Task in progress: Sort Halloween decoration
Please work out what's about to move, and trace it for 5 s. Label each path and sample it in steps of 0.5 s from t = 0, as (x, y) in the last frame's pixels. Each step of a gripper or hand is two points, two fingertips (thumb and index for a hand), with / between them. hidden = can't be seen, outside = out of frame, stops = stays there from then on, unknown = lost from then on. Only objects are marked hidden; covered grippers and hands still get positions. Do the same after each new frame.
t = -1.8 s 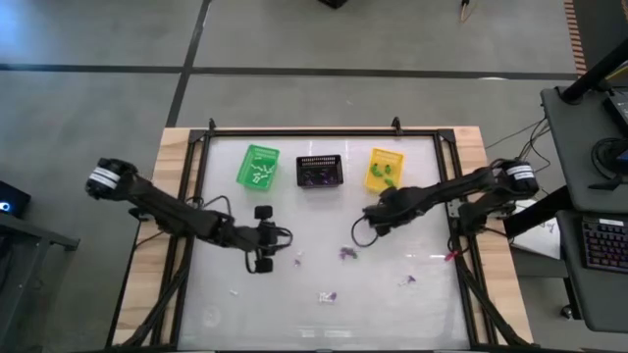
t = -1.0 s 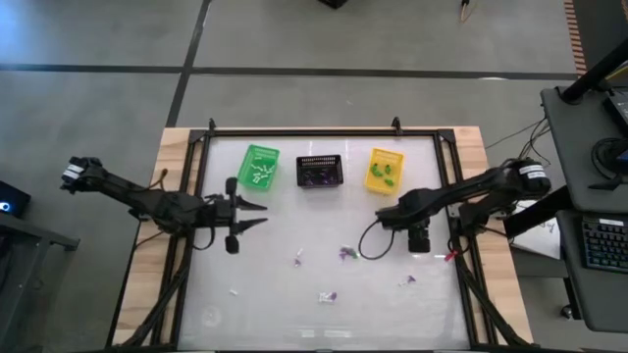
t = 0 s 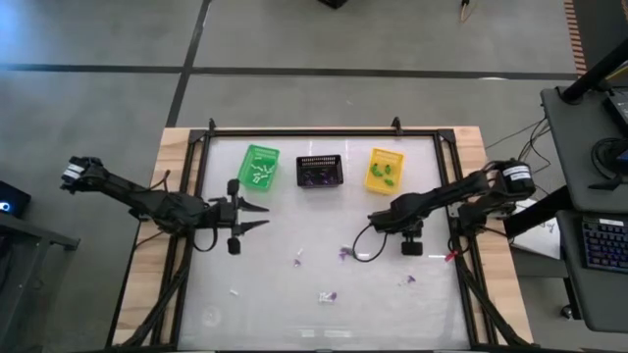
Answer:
robot's left gripper: (269, 211)/(269, 219) (273, 214)/(273, 222) (276, 216)/(276, 224) (276, 216)/(276, 224) (276, 213)/(276, 221) (276, 212)/(276, 220) (276, 212)/(277, 220) (281, 217)/(282, 225) (281, 231)/(280, 240) (268, 221)/(266, 231) (242, 191)/(242, 200)
robot's right gripper: (412, 231)/(412, 231) (387, 229)/(387, 229) (408, 225)/(409, 224) (399, 231)/(404, 226) (400, 230)/(405, 225) (393, 230)/(401, 228) (392, 237)/(398, 235) (392, 235)/(392, 235) (351, 207)/(351, 207) (307, 196)/(307, 196) (276, 165)/(276, 165)

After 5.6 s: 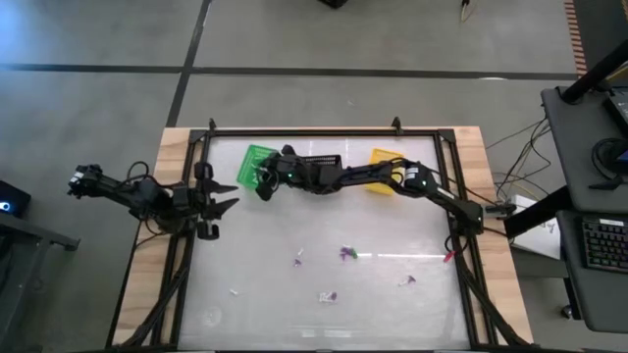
purple toy spider: (297, 263) (297, 263) (297, 263) (297, 263) (297, 263) (297, 263) hidden (310, 349) stops
robot's left gripper: (238, 189)/(239, 198) (240, 190)/(240, 199) (256, 214)/(254, 222) (271, 225)/(269, 234) (277, 234)/(277, 245) (292, 241)/(294, 252) (302, 246)/(305, 257) (297, 243)/(300, 252) (294, 240)/(297, 249) (292, 252)/(292, 263) (285, 268)/(284, 279)
robot's right gripper: (256, 167)/(259, 163) (274, 111)/(282, 103) (334, 186)/(337, 179) (364, 230)/(367, 222) (383, 239)/(388, 229) (380, 241)/(385, 232) (373, 240)/(378, 231) (371, 240)/(376, 231) (368, 240)/(372, 230) (350, 255)/(351, 244) (349, 268)/(349, 260)

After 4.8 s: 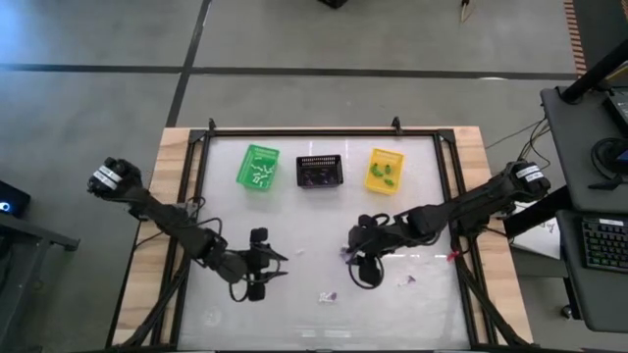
robot's left gripper: (288, 260)/(287, 271) (287, 289)/(285, 298) (295, 318)/(294, 326) (295, 331)/(289, 343) (303, 346)/outside (305, 349)/outside (308, 345)/outside (310, 348)/outside stops
robot's right gripper: (347, 261)/(347, 252) (358, 278)/(357, 271) (364, 282)/(362, 274) (361, 277)/(360, 270) (365, 284)/(365, 277) (375, 297)/(375, 289) stops

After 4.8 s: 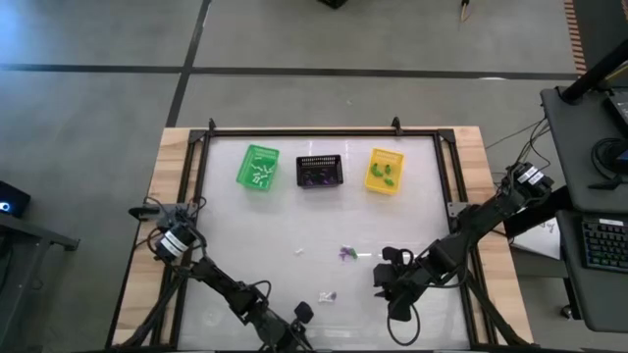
purple toy spider: (310, 349) hidden hidden hidden (305, 227) (311, 175) (313, 178) stops
robot's left gripper: (312, 350)/outside outside (308, 351)/(308, 351) (304, 332)/(304, 332) (305, 225)/(305, 225) (312, 168)/(312, 168) (313, 164)/(315, 168) (317, 184)/(318, 191) (304, 205)/(304, 213) (293, 203)/(292, 211) (293, 203)/(293, 211)
robot's right gripper: (376, 295)/(375, 288) (376, 295)/(375, 288) (376, 296)/(375, 288) (375, 295)/(374, 287) (355, 259)/(356, 252) (348, 231)/(349, 224) (343, 230)/(346, 224) (351, 248)/(354, 243) (361, 255)/(366, 252) (356, 256)/(363, 250) (353, 259)/(360, 252)

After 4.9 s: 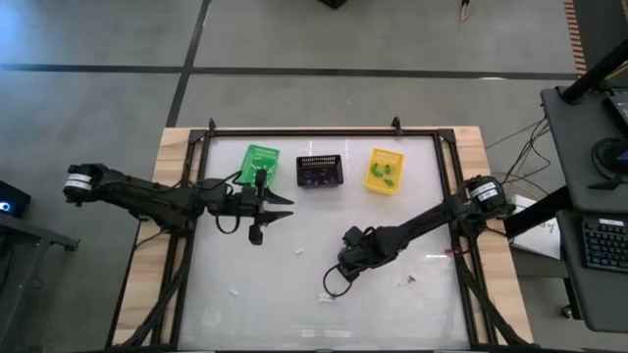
grey office chair: hidden hidden hidden hidden hidden hidden hidden hidden (180, 5) (175, 15) (160, 34)
robot's left gripper: (293, 204)/(293, 211) (294, 204)/(294, 212) (298, 207)/(298, 215) (299, 207)/(299, 214) (299, 208)/(299, 216) (299, 208)/(299, 216) (300, 207)/(299, 215) (303, 210)/(302, 218) (311, 213)/(311, 220) (306, 223)/(306, 229) (291, 243)/(291, 249)
robot's right gripper: (355, 258)/(361, 252) (356, 255)/(357, 254) (364, 247)/(364, 247) (368, 253)/(368, 253) (357, 255)/(357, 248) (353, 254)/(353, 247) (352, 251)/(352, 250) (361, 240)/(361, 240) (386, 173)/(386, 173) (384, 162)/(390, 157) (371, 171)/(377, 166)

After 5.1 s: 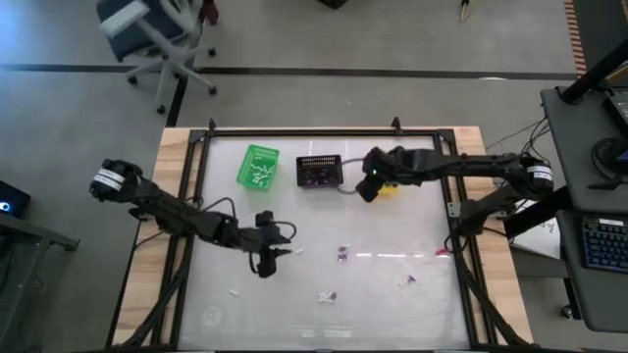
white toy bone: (299, 252) (299, 252) (299, 250) (300, 241) hidden hidden hidden hidden (260, 171) stops
grey office chair: (157, 38) (137, 66) (100, 116) (67, 196) (59, 276) hidden hidden hidden hidden hidden hidden
hand on the left: outside (96, 4)/(88, 8) (83, 37)/(74, 43) (56, 87)/(47, 95) outside outside outside outside outside (30, 18)/(39, 34) outside
hand on the right: outside outside outside (49, 94)/(58, 103) (7, 209)/(17, 218) (21, 249)/(31, 257) (35, 288)/(45, 295) (58, 261)/(68, 263) (85, 189)/(97, 184) (153, 65)/(159, 65) outside
robot's left gripper: (290, 243)/(291, 250) (299, 246)/(300, 258) (298, 249)/(299, 250) (296, 230)/(296, 230) (257, 162)/(257, 162) (253, 157)/(257, 161) (278, 178)/(282, 185) (289, 197)/(291, 204) (288, 194)/(290, 202) (289, 195)/(291, 202) (292, 204)/(293, 212)
robot's right gripper: (368, 176)/(374, 170) (364, 191)/(370, 184) (357, 197)/(362, 191) (356, 201)/(361, 195) (353, 202)/(359, 196) (352, 213)/(357, 207) (351, 240)/(352, 233) (345, 248)/(345, 244) (340, 250)/(340, 247) (339, 248)/(339, 248) (320, 191)/(321, 191)

